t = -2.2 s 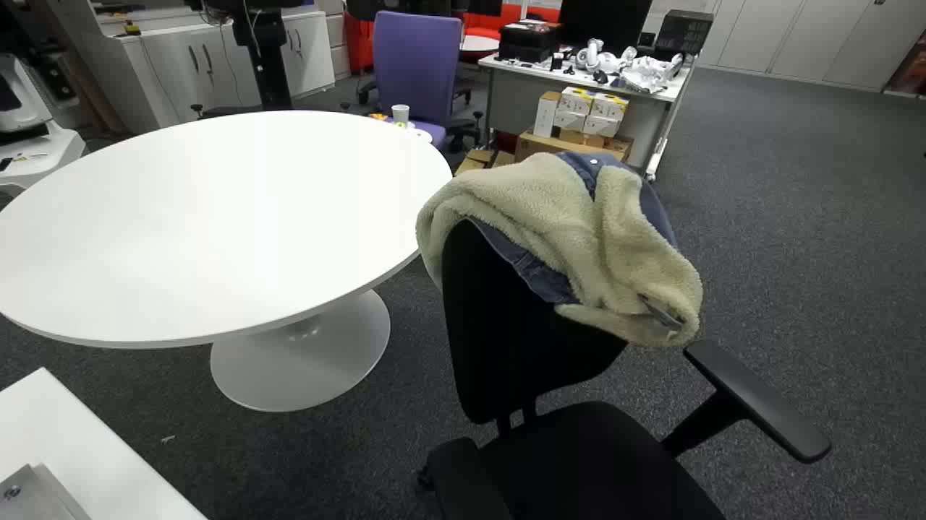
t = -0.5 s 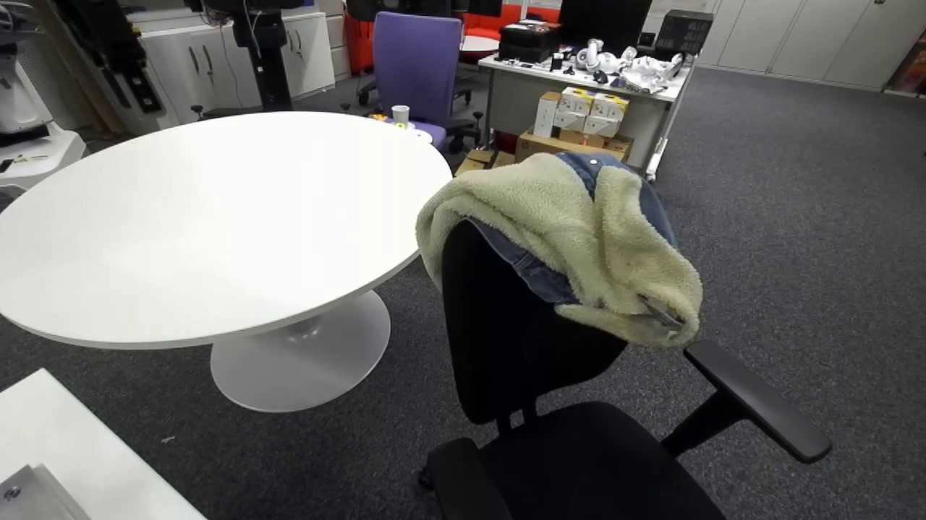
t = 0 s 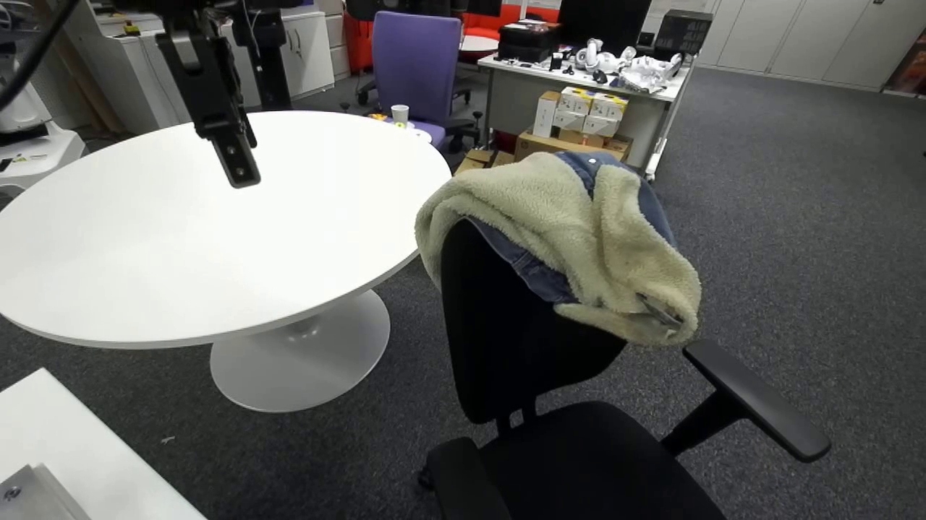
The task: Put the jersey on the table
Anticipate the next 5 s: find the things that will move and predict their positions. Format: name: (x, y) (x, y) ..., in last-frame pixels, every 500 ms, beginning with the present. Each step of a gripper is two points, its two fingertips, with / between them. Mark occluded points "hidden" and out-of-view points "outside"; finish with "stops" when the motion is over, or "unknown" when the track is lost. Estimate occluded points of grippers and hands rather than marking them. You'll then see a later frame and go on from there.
gripper: (254, 185)/(251, 152) (257, 187)/(253, 153) (305, 162)/(306, 128) (416, 207)/(431, 161) (515, 257)/(546, 206) (550, 271)/(589, 222) (556, 274)/(596, 227) (597, 296)/(638, 262) (637, 337)/(680, 309) (661, 354)/(703, 324) (645, 327)/(684, 297)

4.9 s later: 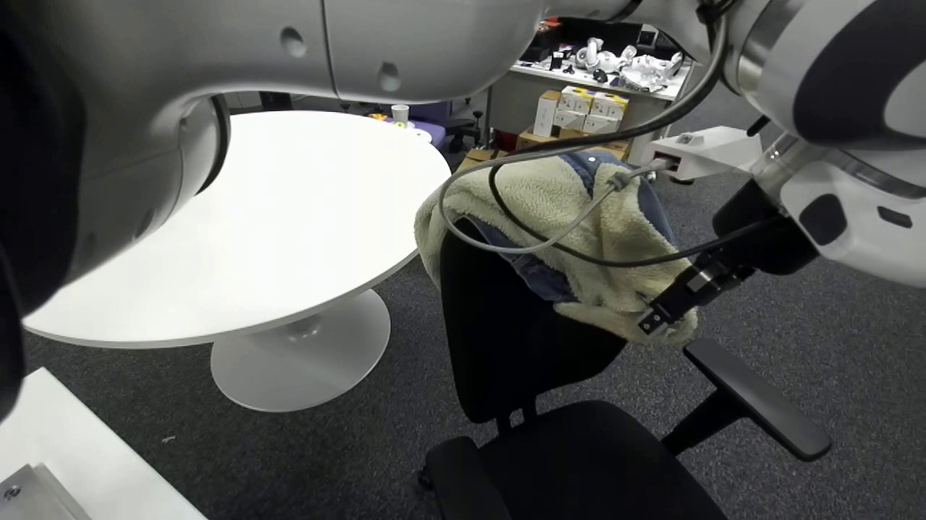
gripper: (646, 334)/(685, 305) (645, 321)/(684, 291) (636, 349)/(672, 320) (632, 363)/(668, 334) (643, 351)/(679, 320) (637, 340)/(670, 308) (627, 341)/(659, 310) (629, 347)/(661, 315) (632, 353)/(661, 318) (647, 347)/(676, 310) (639, 348)/(668, 312)

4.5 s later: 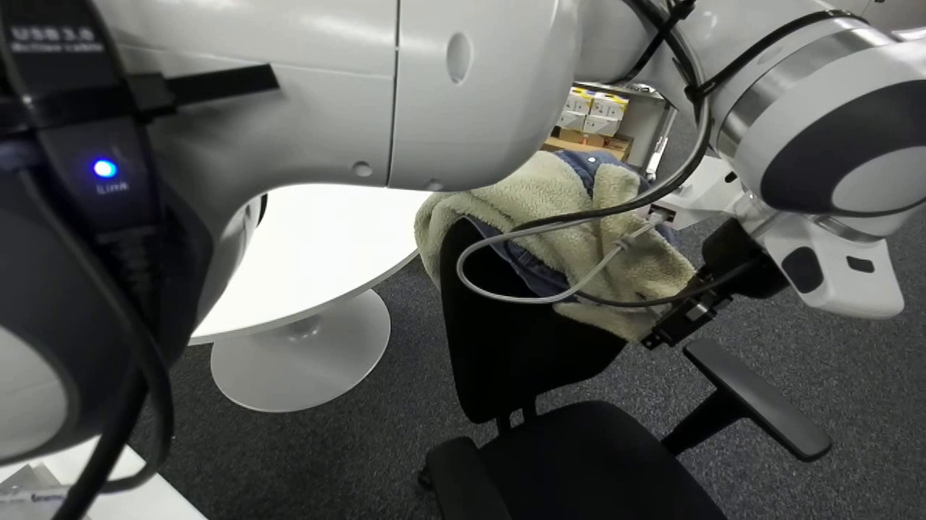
gripper: (646, 347)/(676, 310) (638, 348)/(667, 312) (634, 356)/(663, 320) (632, 359)/(662, 324) (624, 365)/(653, 331) (623, 365)/(653, 331) (619, 339)/(649, 306) (616, 344)/(646, 311) (620, 361)/(652, 327) (619, 361)/(639, 340) (636, 341)/(638, 339)

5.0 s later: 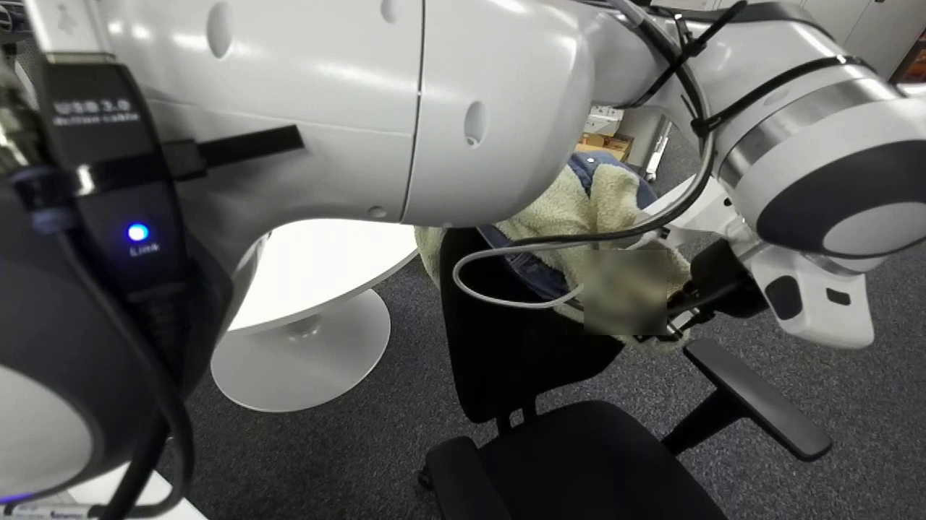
fleece-lined denim jacket: (570, 243) (579, 216) (588, 189) (574, 184) (553, 185) (499, 207) (424, 259) (319, 319) (211, 306) (196, 286) (241, 283)
black office chair: (573, 397) (573, 397) (573, 397) (571, 397) (566, 399) (560, 400) (555, 402) (552, 404) stops
gripper: (636, 341)/(638, 339) (671, 235)/(673, 233) (681, 132)/(682, 130) (654, 111)/(654, 109) (632, 91)/(631, 89) (554, 85)/(553, 84) (423, 104)/(423, 102) (253, 128)/(255, 126) (105, 85)/(109, 84) (89, 21)/(92, 19) (157, 58)/(159, 56)

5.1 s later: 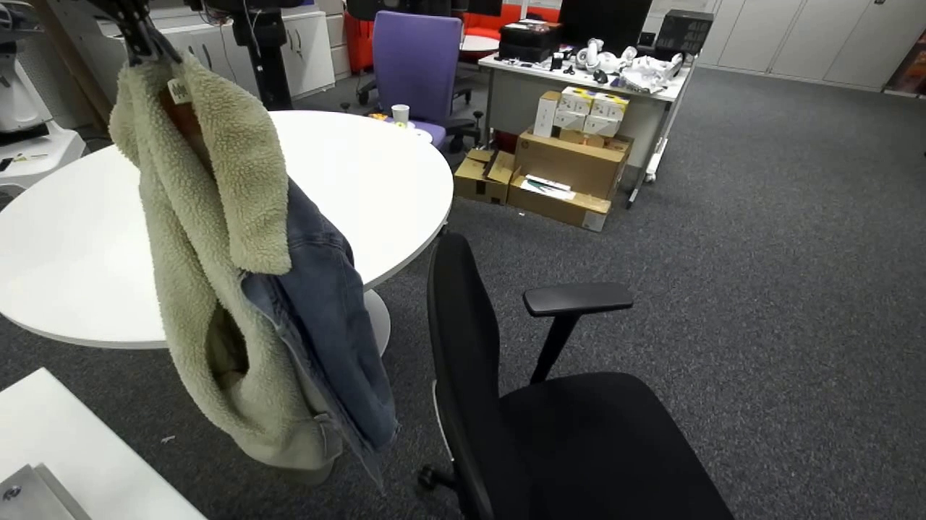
fleece-lined denim jacket: (253, 282) (272, 272) (286, 259) (269, 219) (229, 193) (192, 191) (207, 216) (219, 237) (227, 254) (231, 266) (231, 268)
gripper: (156, 58)/(158, 56) (211, 94)/(213, 92) (227, 16)/(228, 15) outside outside outside outside outside (205, 30)/(205, 29) (185, 51)/(185, 50) (154, 70)/(155, 70)

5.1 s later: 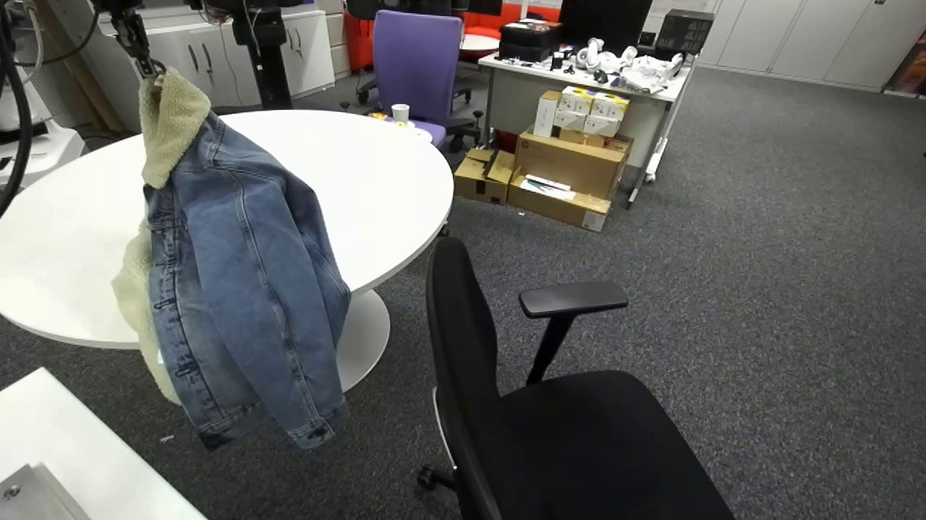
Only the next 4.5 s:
fleece-lined denim jacket: (231, 269) (231, 270) (231, 272) (232, 273) (234, 295) stops
gripper: (152, 74)/(152, 73) (156, 84)/(156, 83) (156, 85)/(156, 84) (157, 87)/(157, 84) (118, 38)/(121, 22) (125, 28)/(135, 8) (144, 36)/(159, 14) (141, 38)/(158, 6) (171, 60)/(197, 20) (179, 92)/(232, 59)

